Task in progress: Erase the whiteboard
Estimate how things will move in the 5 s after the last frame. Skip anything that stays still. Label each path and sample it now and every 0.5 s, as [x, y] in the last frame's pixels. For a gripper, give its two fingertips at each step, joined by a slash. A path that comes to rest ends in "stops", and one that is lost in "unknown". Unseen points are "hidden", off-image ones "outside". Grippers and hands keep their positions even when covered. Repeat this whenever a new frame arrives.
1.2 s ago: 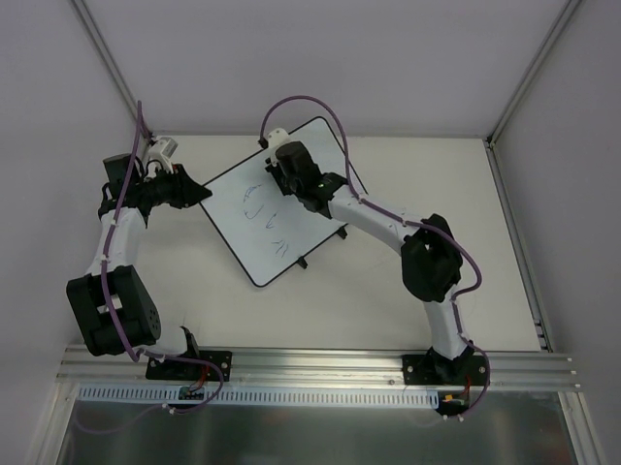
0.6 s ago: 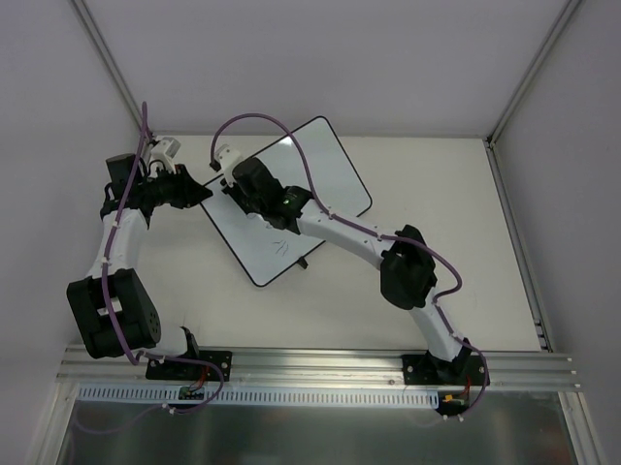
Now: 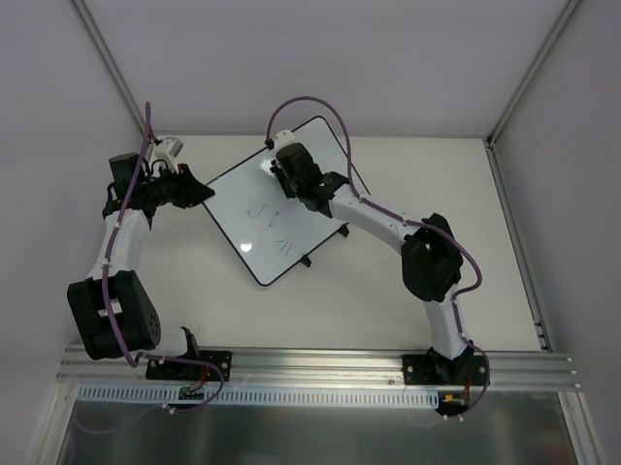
red eraser: hidden hidden hidden hidden hidden hidden hidden hidden [290, 243] [277, 250] [266, 250]
robot's right gripper: [287, 182]/[291, 180] [249, 212]/[252, 209] [253, 218]/[256, 215] [292, 196]/[296, 194] [265, 232]/[268, 229] [288, 222]/[292, 220] [284, 237]/[288, 234] [278, 248]/[281, 246] [295, 243]/[298, 241] [271, 254]/[274, 251] [258, 255]/[262, 253]

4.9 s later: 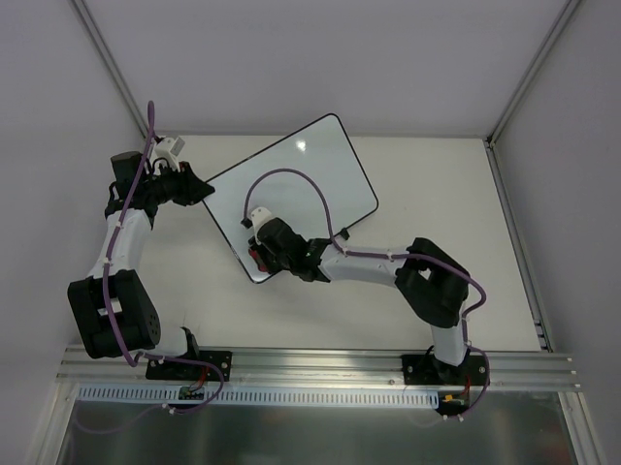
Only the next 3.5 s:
red eraser: [259, 259] [285, 226] [384, 217] [410, 231] stops
robot's left gripper: [209, 186]/[213, 188] [210, 187]/[214, 188] [211, 187]/[215, 188] [205, 189]/[220, 192] [195, 190]/[222, 193] [165, 175]/[199, 171] [114, 155]/[160, 146] [67, 155]/[129, 148]
robot's right gripper: [261, 258]/[264, 255] [279, 229]/[283, 227] [387, 212]/[391, 212] [409, 230]/[413, 231] [402, 229]/[421, 233] [417, 198]/[450, 206] [492, 154]/[542, 167] [531, 152]/[592, 167]

